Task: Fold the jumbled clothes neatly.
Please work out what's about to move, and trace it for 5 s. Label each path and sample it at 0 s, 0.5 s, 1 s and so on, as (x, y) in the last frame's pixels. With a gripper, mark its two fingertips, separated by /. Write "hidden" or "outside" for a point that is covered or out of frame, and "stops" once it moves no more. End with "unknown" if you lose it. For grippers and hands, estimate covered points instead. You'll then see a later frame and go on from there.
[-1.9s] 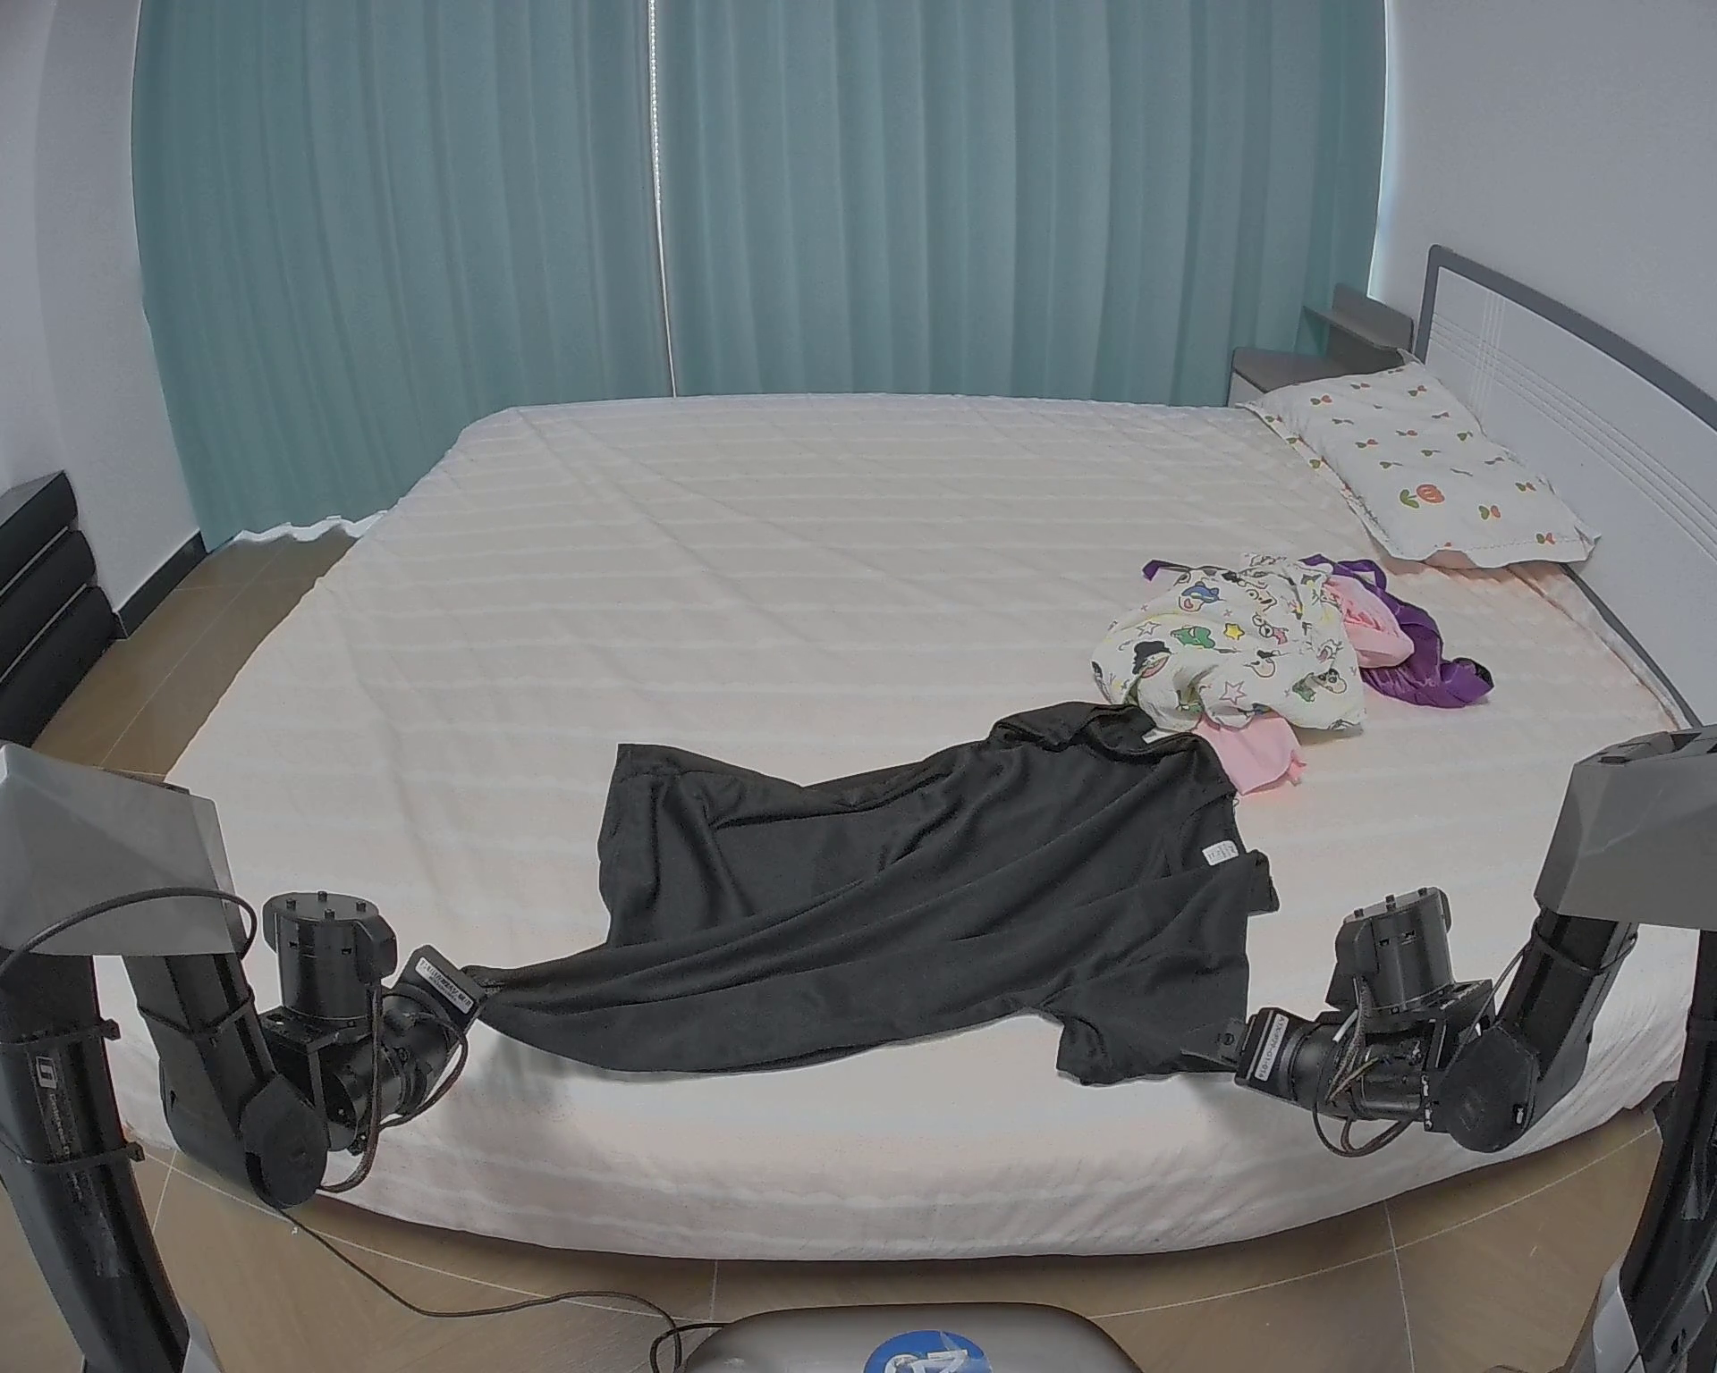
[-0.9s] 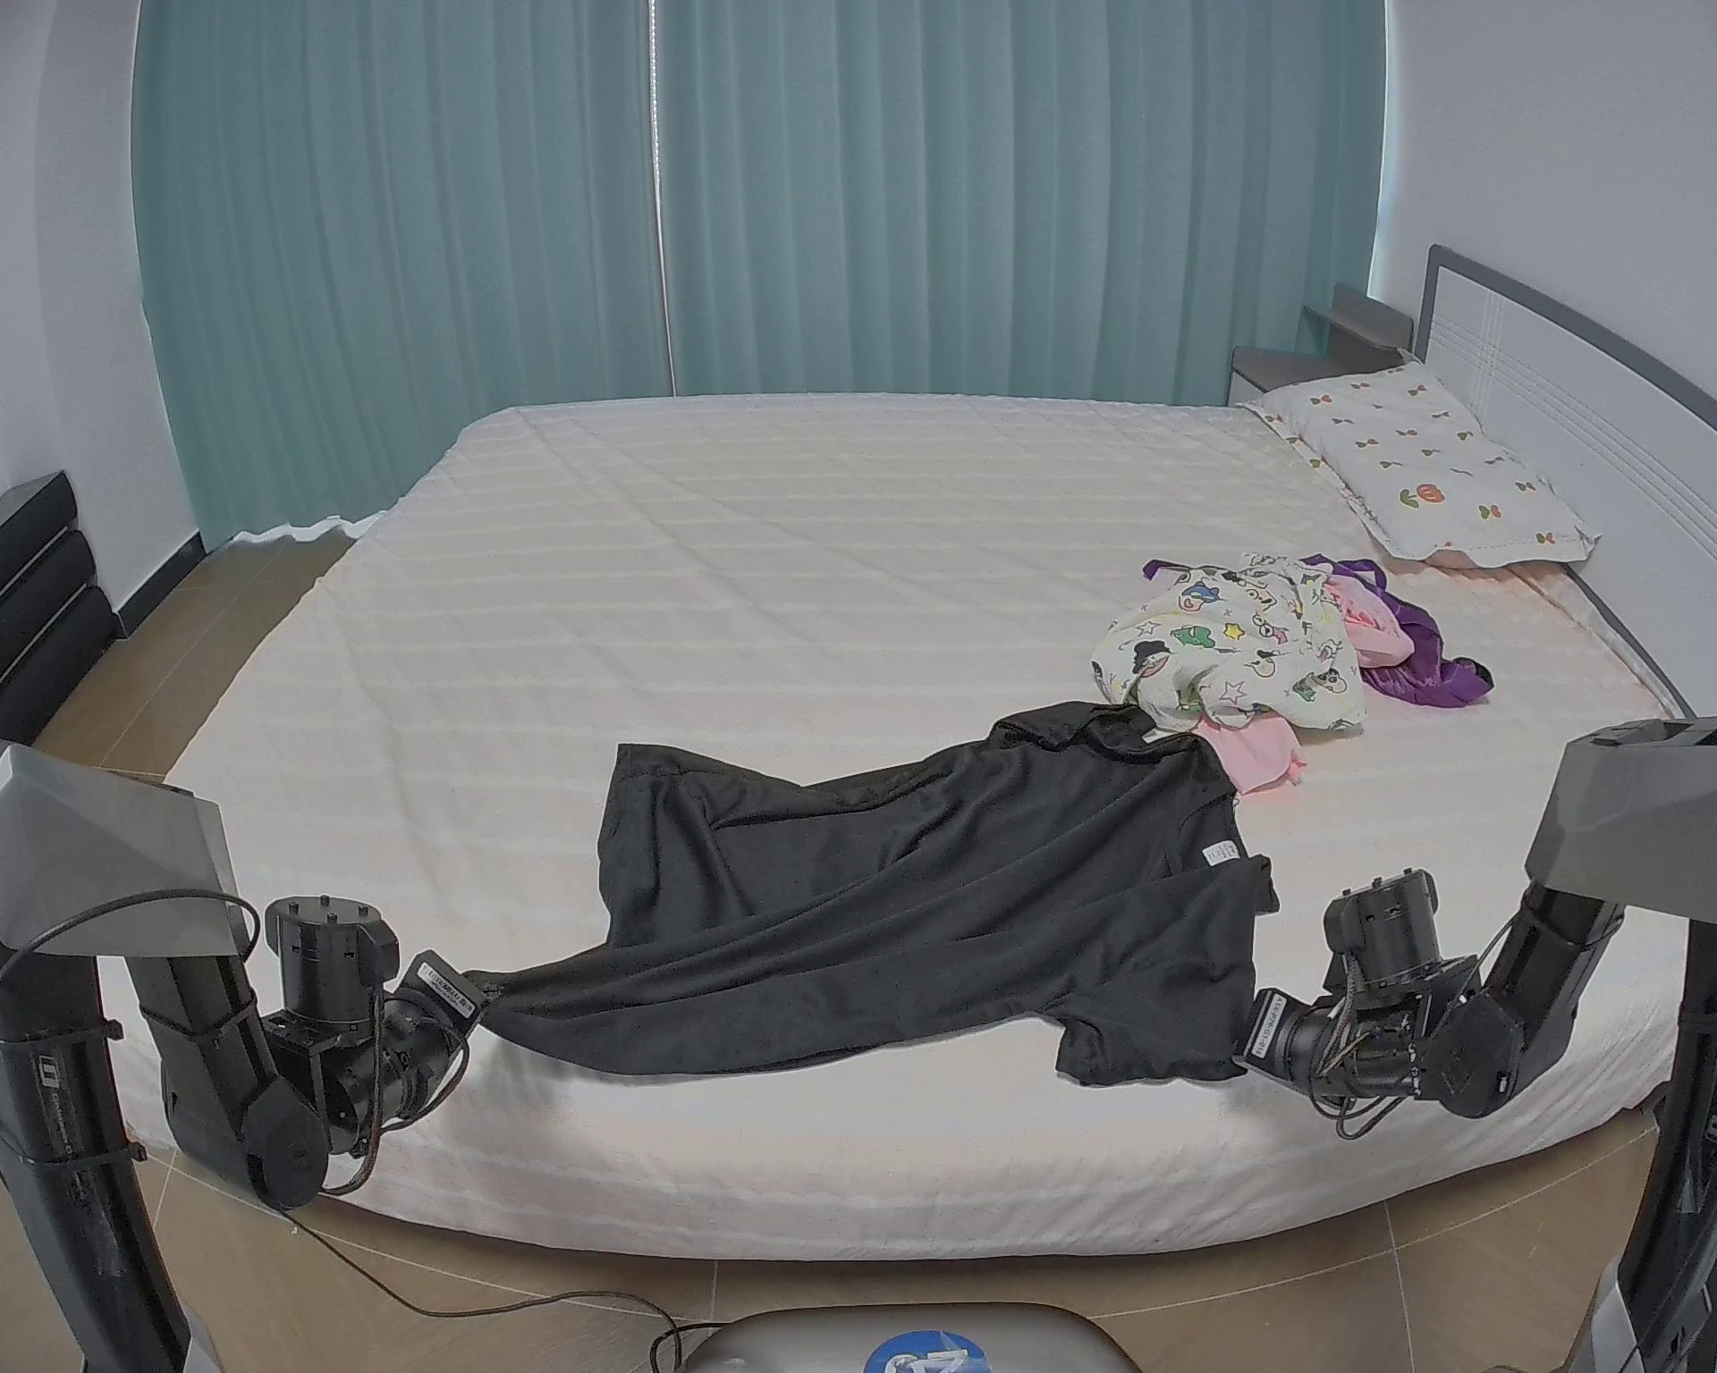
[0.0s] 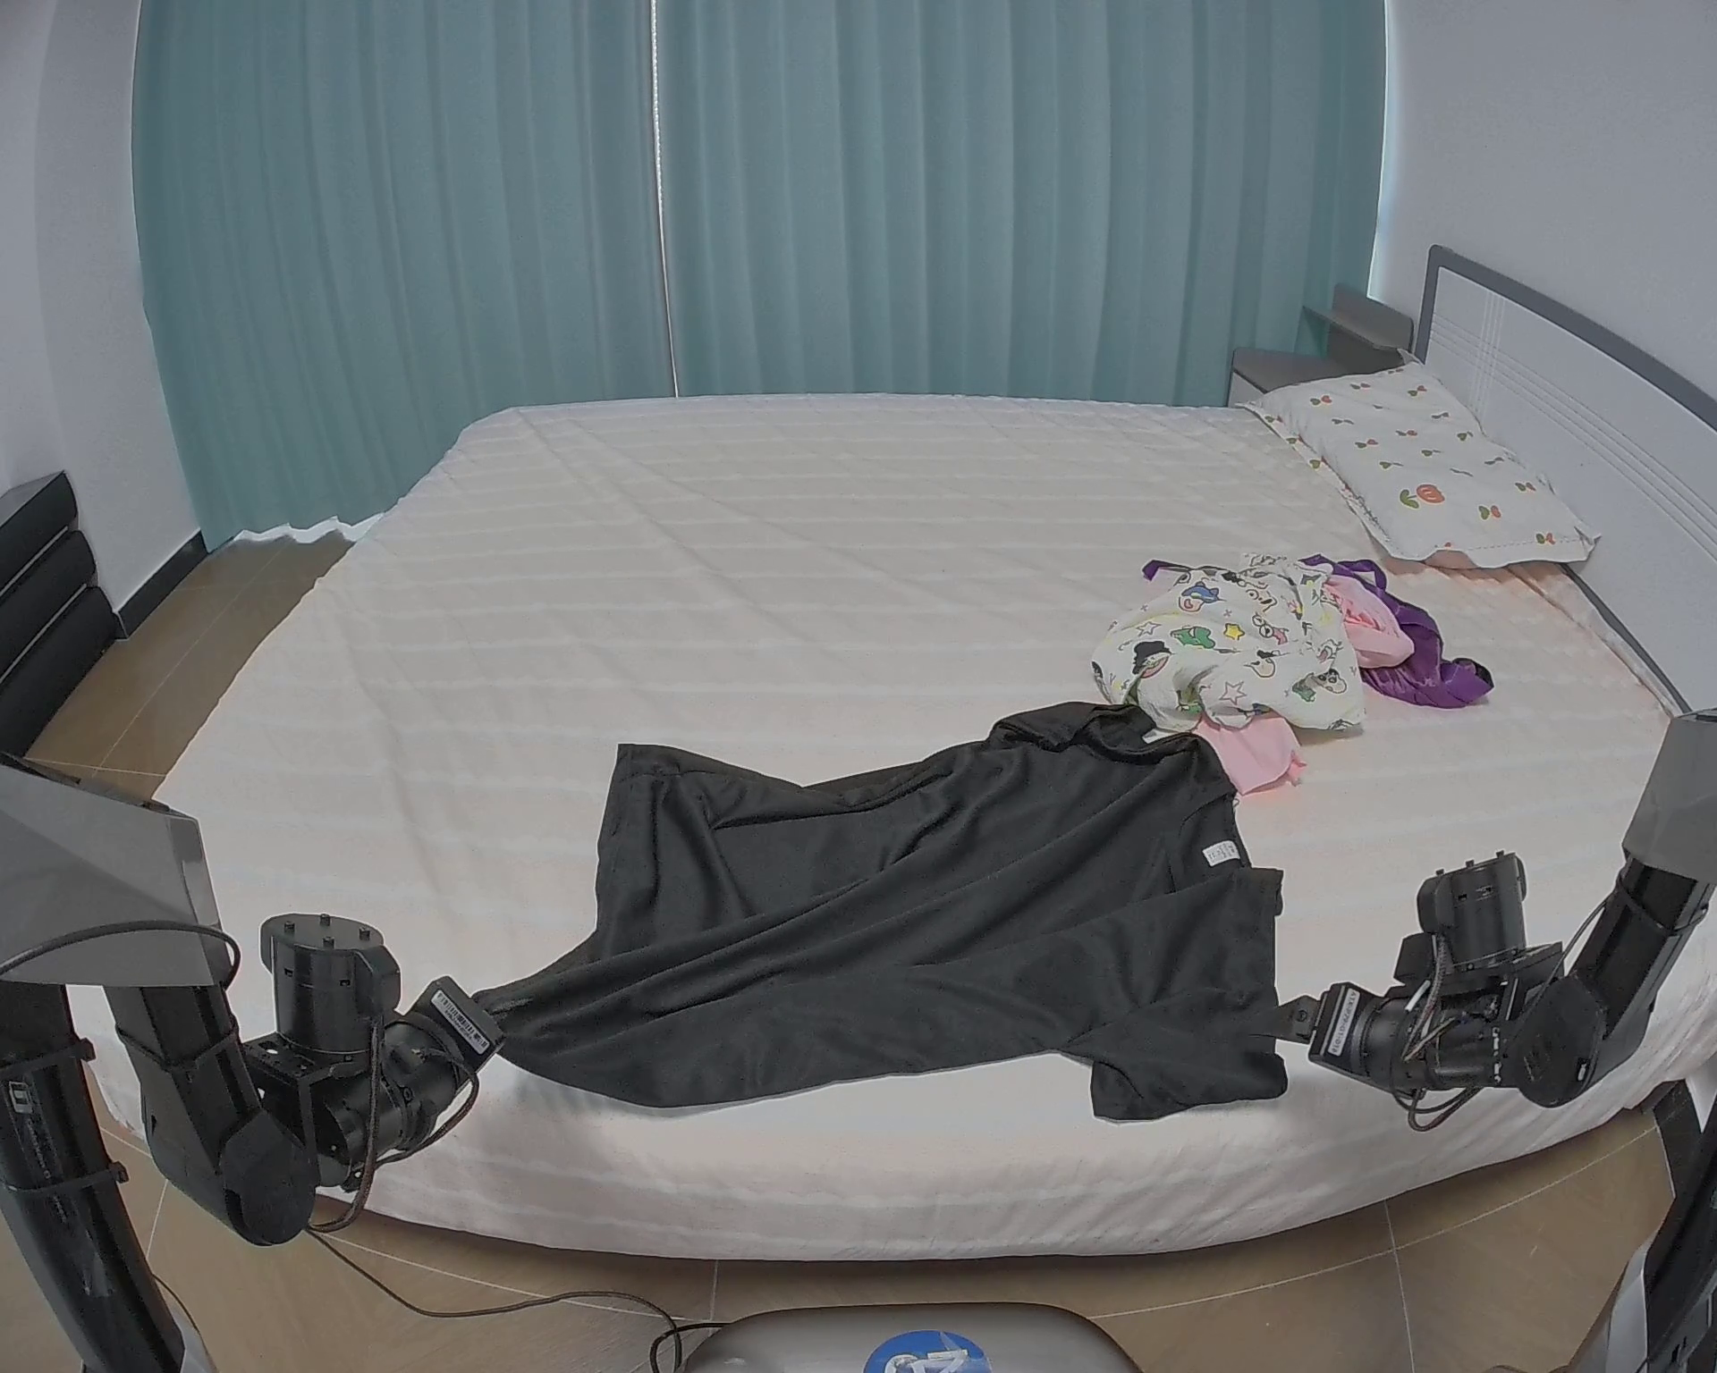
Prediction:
black T-shirt: (947, 923) (947, 925) (960, 939) (947, 955) (947, 955) (947, 1006) (947, 1026) (947, 1032) (947, 1060) stops
white cartoon-print garment: (1234, 646) (1234, 646) (1234, 646) (1234, 646) (1234, 646) (1250, 676) (1255, 687) (1255, 689) (1262, 704) stops
robot's left gripper: (487, 1026)/(491, 1021) (486, 1025)/(490, 1020) (485, 1057)/(489, 1053) (465, 1127)/(551, 1069) (454, 1075)/(537, 1006) (450, 1068)/(533, 998) (453, 1066)/(536, 996) (455, 1068)/(538, 999) (457, 1068)/(541, 999) (480, 981)/(563, 913) (533, 883)/(620, 818)
robot's right gripper: (1248, 1022)/(1338, 1061) (1247, 1075)/(1252, 1078) (1316, 1094)/(1322, 1096) (1276, 1058)/(1352, 1088) (1269, 961)/(1334, 1045) (1264, 970)/(1327, 1052) (1255, 984)/(1321, 1064) (1254, 986)/(1320, 1066) (1253, 988)/(1319, 1067) stops

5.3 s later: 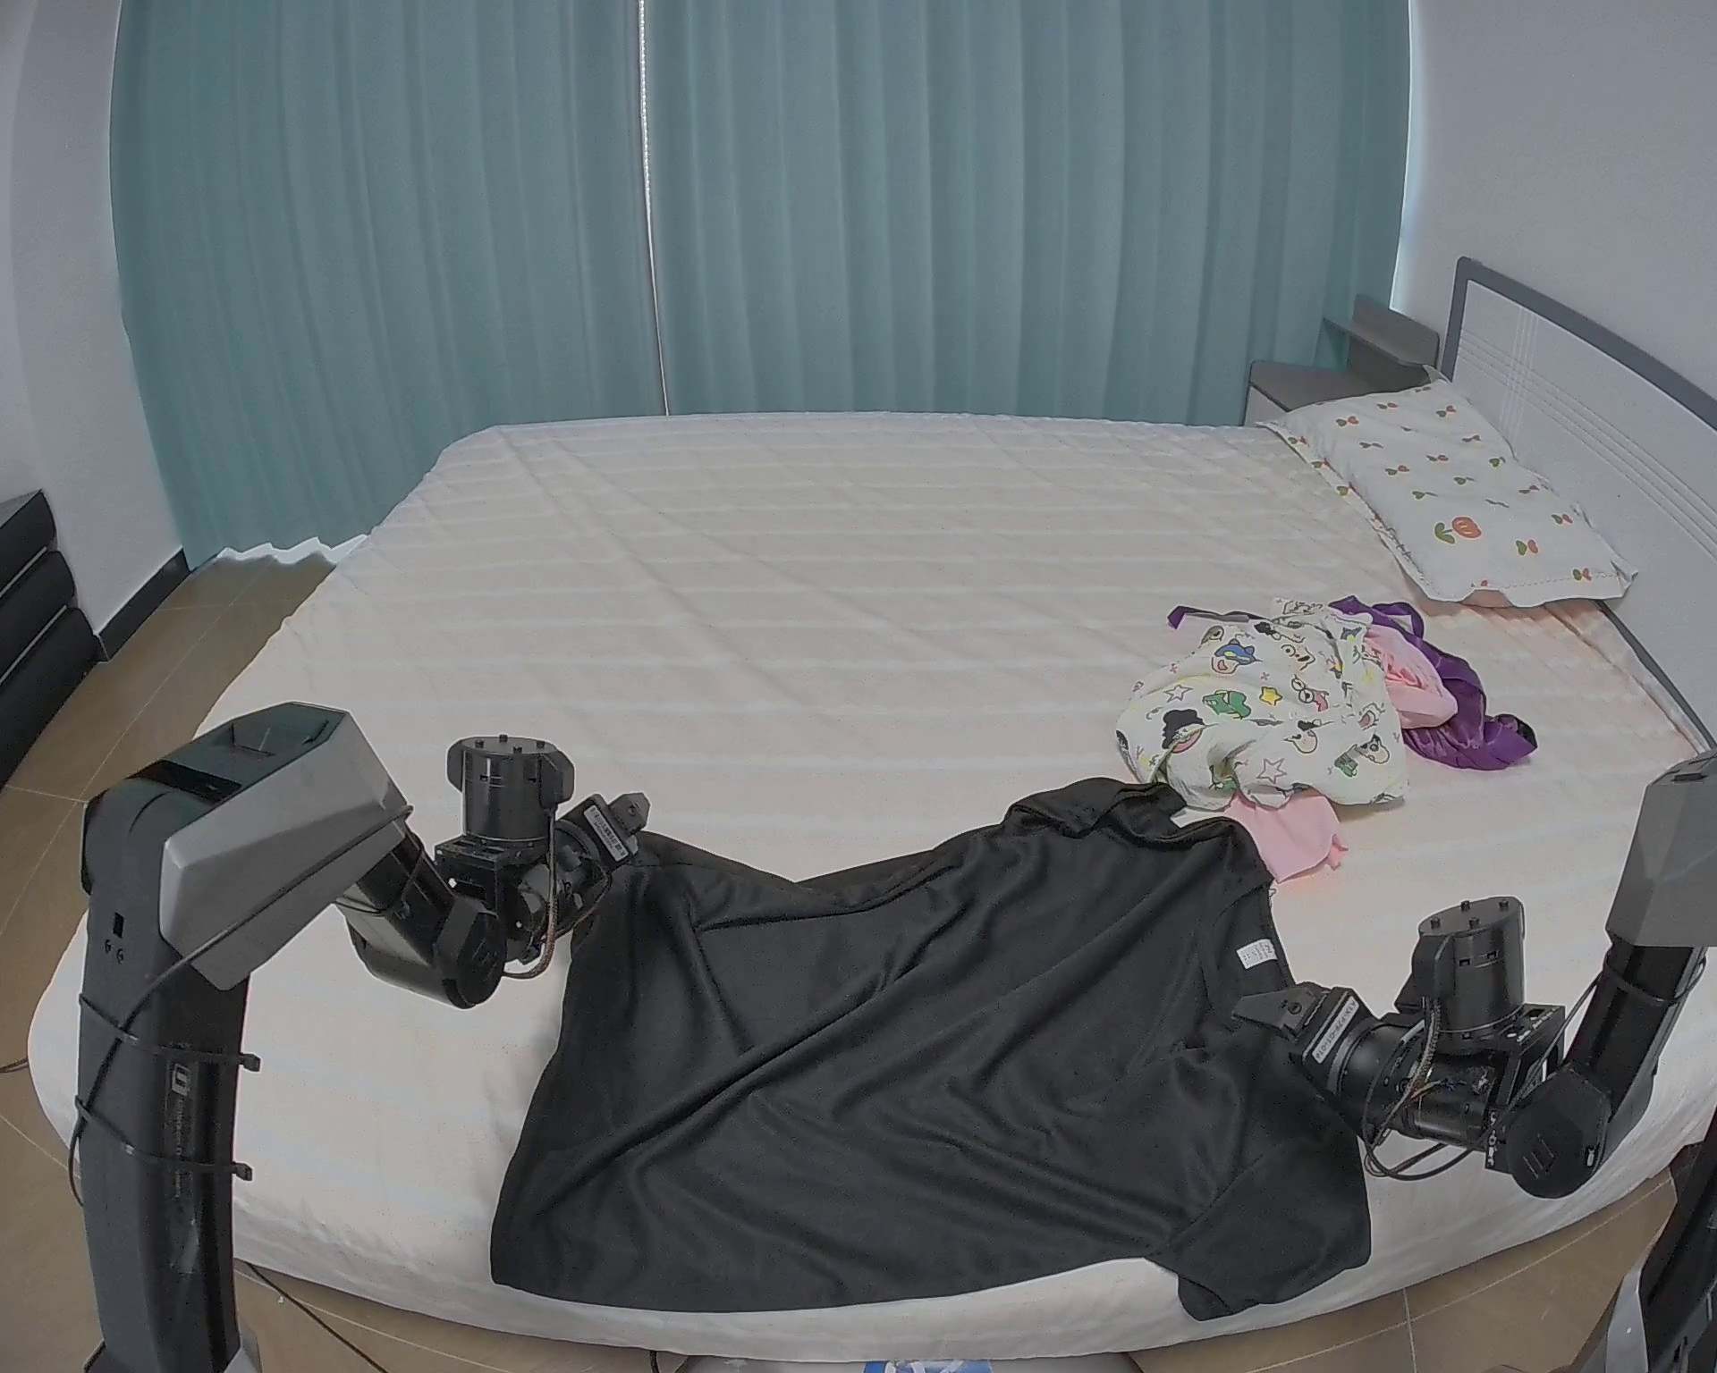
black T-shirt: (947, 1067) (946, 1066) (938, 1060) (924, 1051) (918, 1051) (918, 1054) (919, 1044) (920, 1022) (920, 1003) stops
white cartoon-print garment: (1264, 708) (1264, 708) (1264, 708) (1264, 708) (1264, 708) (1264, 708) (1261, 703) (1256, 690) (1252, 680) stops
robot's left gripper: (559, 865)/(646, 807) (593, 868)/(629, 846) (568, 813)/(573, 810) (533, 793)/(538, 790) (503, 806)/(545, 778) (467, 849)/(549, 788) (458, 997)/(544, 927) (498, 1052)/(577, 967) (512, 1080)/(595, 1001) (487, 1142)/(581, 1079) (511, 1161)/(561, 1131)

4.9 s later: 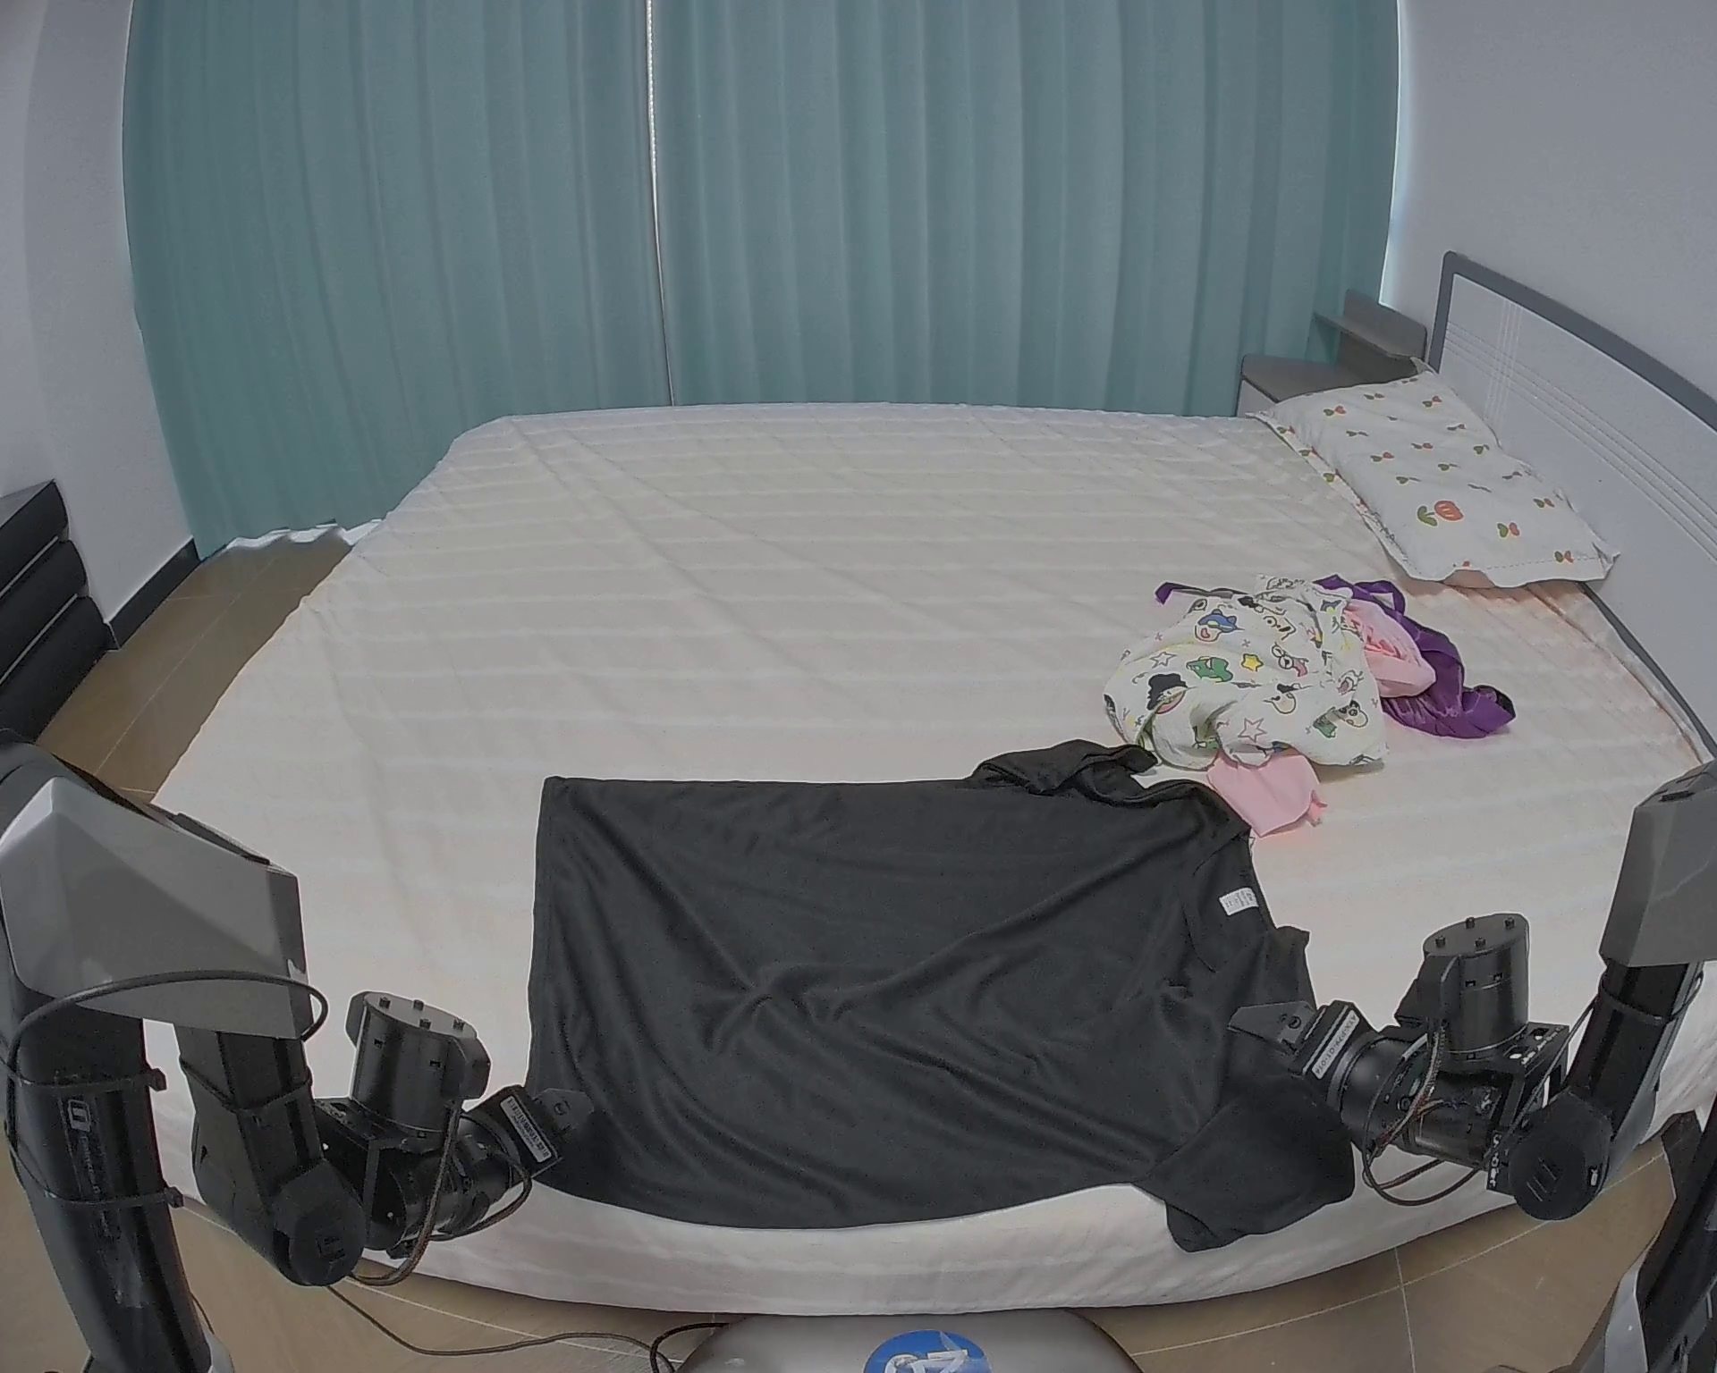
black T-shirt: (920, 995) (917, 998) (906, 1004) (899, 1006) (899, 1007) (899, 1032) (899, 1076) (896, 1084) (891, 1097) (891, 1085) (891, 1059)
white cartoon-print garment: (1250, 676) (1250, 676) (1250, 676) (1250, 676) (1250, 677) (1256, 690) (1266, 714) (1268, 720) (1272, 727) (1268, 720) (1260, 706)
robot's left gripper: (494, 1164)/(584, 1108) (506, 1179)/(512, 1176) (454, 1208)/(460, 1207) (434, 1212)/(466, 1205) (404, 1112)/(507, 1065) (417, 1073)/(509, 1009) (426, 1084)/(519, 1022) (430, 1086)/(521, 1022) (439, 1096)/(531, 1033) stops
robot's right gripper: (1241, 1014)/(1310, 1088) (1241, 1015)/(1310, 1089) (1242, 1015)/(1311, 1089) (1242, 1014)/(1311, 1088) (1251, 954)/(1322, 1031) (1212, 817)/(1287, 905) (1148, 830)/(1224, 911) (1118, 815)/(1192, 893) (1083, 802)/(1155, 877) (1076, 792)/(1143, 871) (1069, 764)/(1134, 846)

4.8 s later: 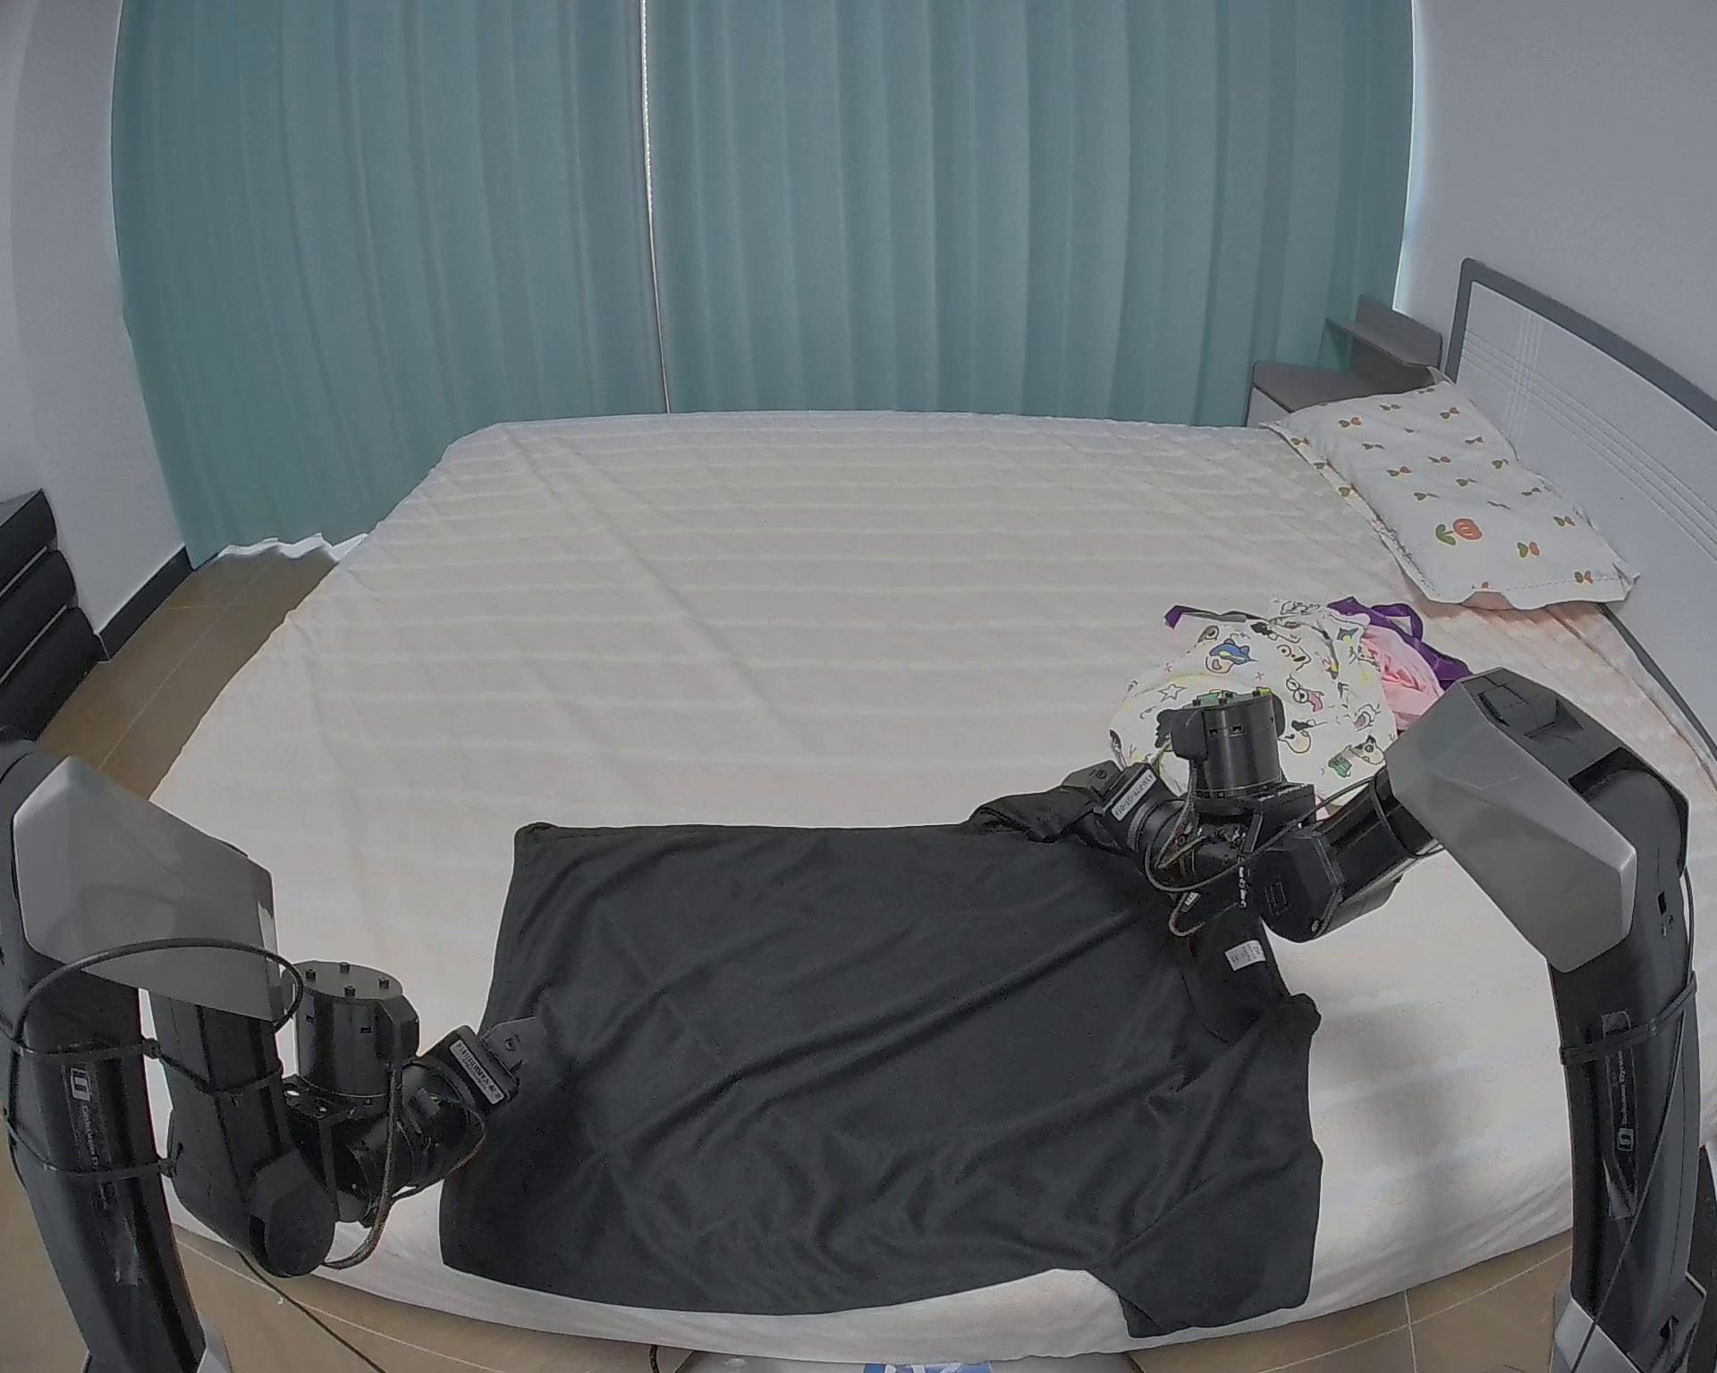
robot's right gripper: (1073, 775)/(1139, 857) (1060, 757)/(1124, 840) (1040, 740)/(1100, 826) (1018, 723)/(1074, 807) (1044, 613)/(1085, 697) (1105, 671)/(1160, 744) (1112, 713)/(1175, 772) (1128, 763)/(1132, 766) (1139, 682)/(1142, 685) (1137, 629)/(1144, 634) (1101, 658)/(1176, 708)

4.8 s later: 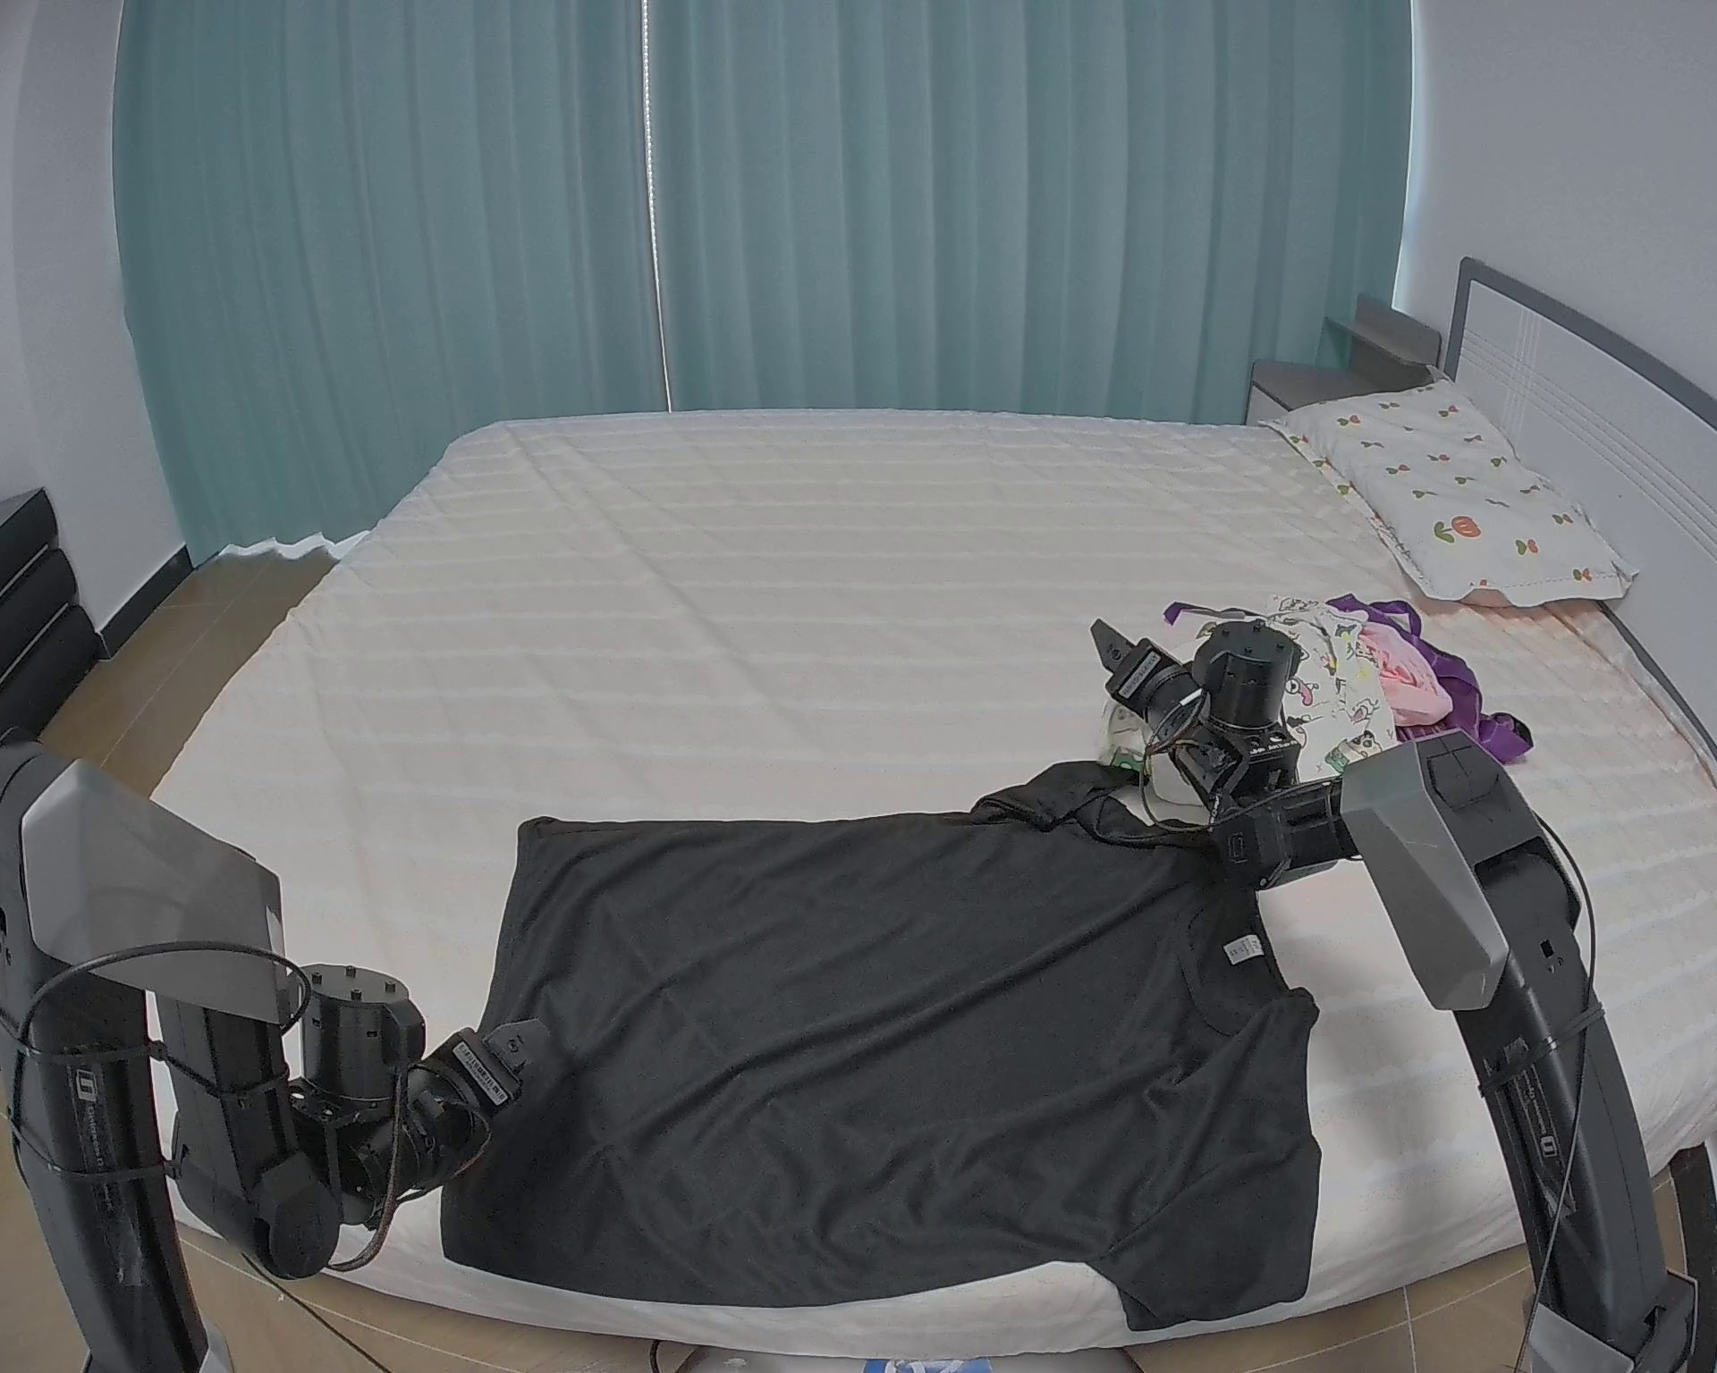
black T-shirt: (891, 1051) (891, 1051) (892, 1032) (894, 999) (896, 973) (896, 948) stops
white cartoon-print garment: (1255, 703) (1252, 705) (1245, 695) (1238, 678) (1231, 665) (1223, 650) stops
robot's left gripper: (457, 1100)/(542, 1031) (460, 1102)/(545, 1032) (462, 1089)/(546, 1015) (472, 1089)/(561, 1019) (487, 1150)/(571, 1075) (487, 1164)/(570, 1093) (481, 1146)/(571, 1089) (486, 1145)/(576, 1089) (486, 1142)/(576, 1087) (499, 1129)/(558, 1091) (500, 1087)/(505, 1083)
robot's right gripper: (1102, 625)/(1172, 674) (1121, 710)/(1197, 763) (1198, 839)/(1264, 918) (1269, 905)/(1318, 993) (1263, 972)/(1317, 1054) (1260, 977)/(1314, 1059) stops

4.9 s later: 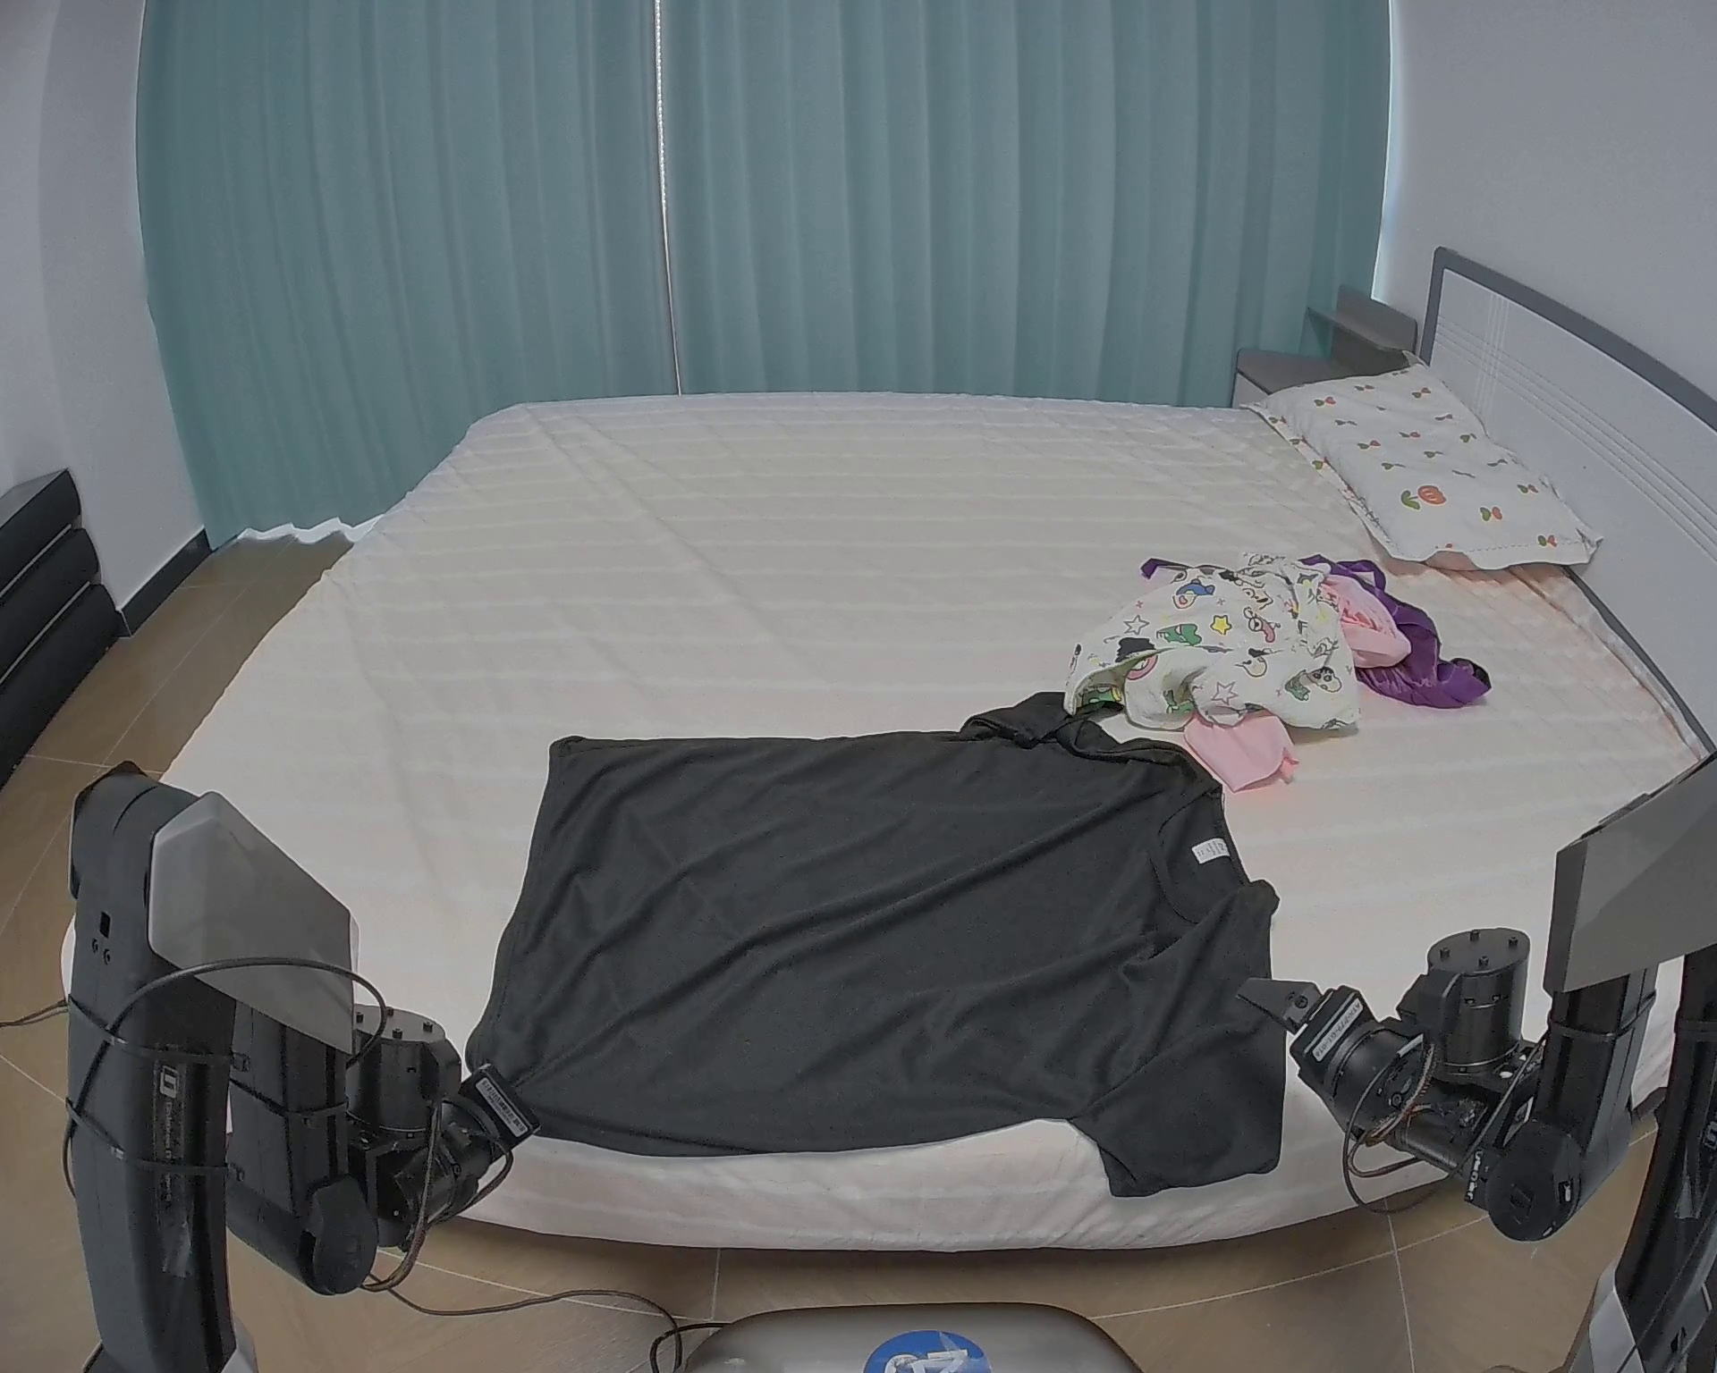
black T-shirt: (896, 939) (904, 933) (909, 927) (909, 923) (905, 912) (893, 898) (893, 898) (893, 898) (893, 898) (900, 908) (905, 921)
robot's left gripper: (503, 1099)/(508, 1095) (499, 1027)/(504, 1023) (492, 1009)/(496, 1004) (487, 1001)/(491, 996) (469, 984)/(473, 979) (468, 983)/(472, 978) (468, 984)/(472, 979) (469, 987)/(473, 982) (471, 991)/(474, 986) (473, 996)/(477, 991) (478, 1037)/(483, 1033)
robot's right gripper: (1251, 984)/(1306, 1064) (1241, 990)/(1310, 1056) (1224, 974)/(1300, 1037) (1207, 965)/(1274, 1017) (1259, 896)/(1262, 899) (1197, 862)/(1257, 913) (1240, 937)/(1312, 1000) (1189, 1049)/(1271, 1102) (1157, 1051)/(1232, 1098) (1247, 1091)/(1251, 1094) (1313, 1124)/(1318, 1126)

